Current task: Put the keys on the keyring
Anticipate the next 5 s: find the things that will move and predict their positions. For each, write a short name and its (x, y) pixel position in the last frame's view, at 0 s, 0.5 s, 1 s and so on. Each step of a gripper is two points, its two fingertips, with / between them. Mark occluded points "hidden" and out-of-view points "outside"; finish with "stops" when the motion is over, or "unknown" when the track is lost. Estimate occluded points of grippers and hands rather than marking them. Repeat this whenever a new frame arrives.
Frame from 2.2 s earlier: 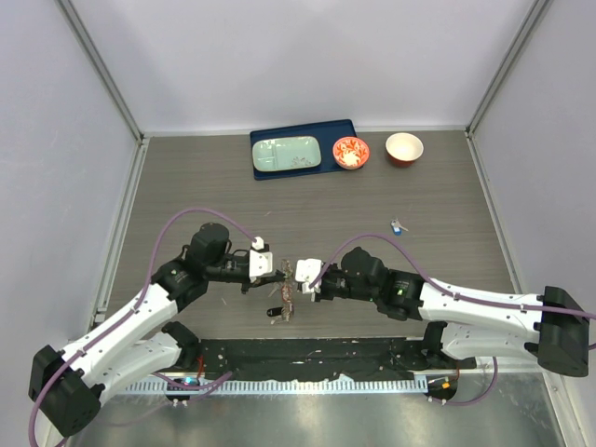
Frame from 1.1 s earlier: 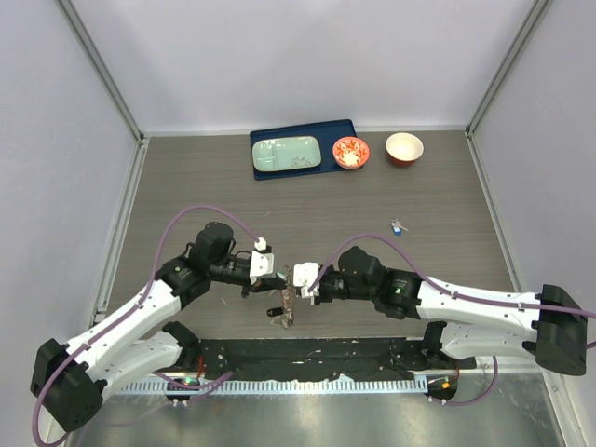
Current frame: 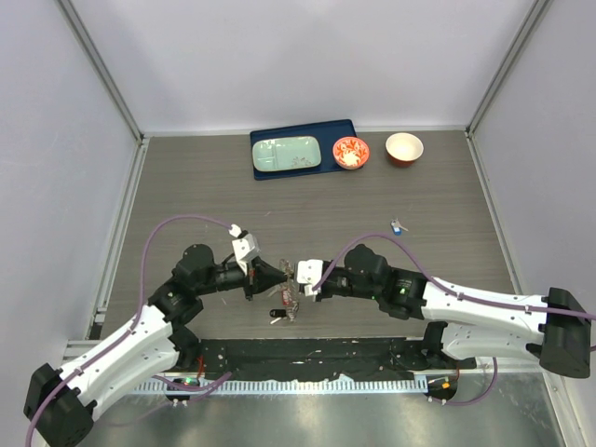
metal keyring with tagged keys: (288, 291) (289, 287) (288, 285) (289, 284) (289, 288) (294, 296) (296, 297) (298, 296) (297, 293) (296, 286) (295, 281)
robot's left gripper: (286, 275)/(286, 276) (285, 269)/(285, 270) (282, 268)/(282, 268) (284, 265)/(284, 265) (280, 260)/(281, 263) (274, 250)/(280, 262) (285, 264)/(290, 279) (296, 266)/(298, 275) (299, 270)/(299, 270) (297, 265)/(297, 265) (291, 260)/(291, 260)
robot's right gripper: (291, 276)/(291, 276) (291, 269)/(291, 269) (289, 272)/(289, 272) (290, 271)/(290, 271) (293, 270)/(293, 270) (299, 271)/(299, 271) (301, 269)/(301, 269) (301, 269)/(301, 269) (300, 269)/(300, 269) (299, 264)/(299, 264) (295, 263)/(297, 257)

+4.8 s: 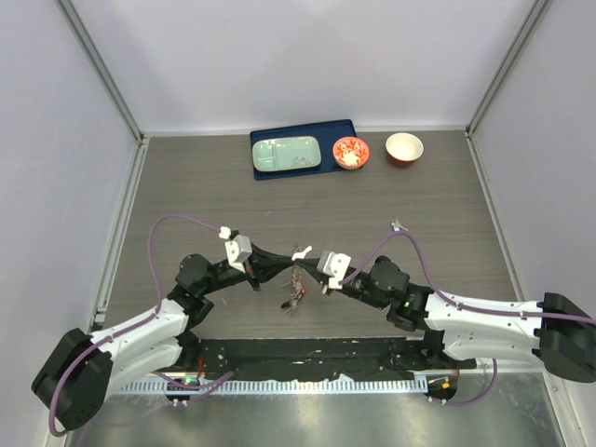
robot's right gripper: (295, 260)/(295, 259) (302, 269)/(309, 252) (300, 267)/(305, 252) (299, 265)/(302, 252) (295, 267)/(298, 257) (297, 261)/(297, 261) (297, 263)/(297, 263) (299, 258)/(299, 258) (297, 254)/(297, 254) (296, 260)/(298, 255) (293, 255)/(297, 245)

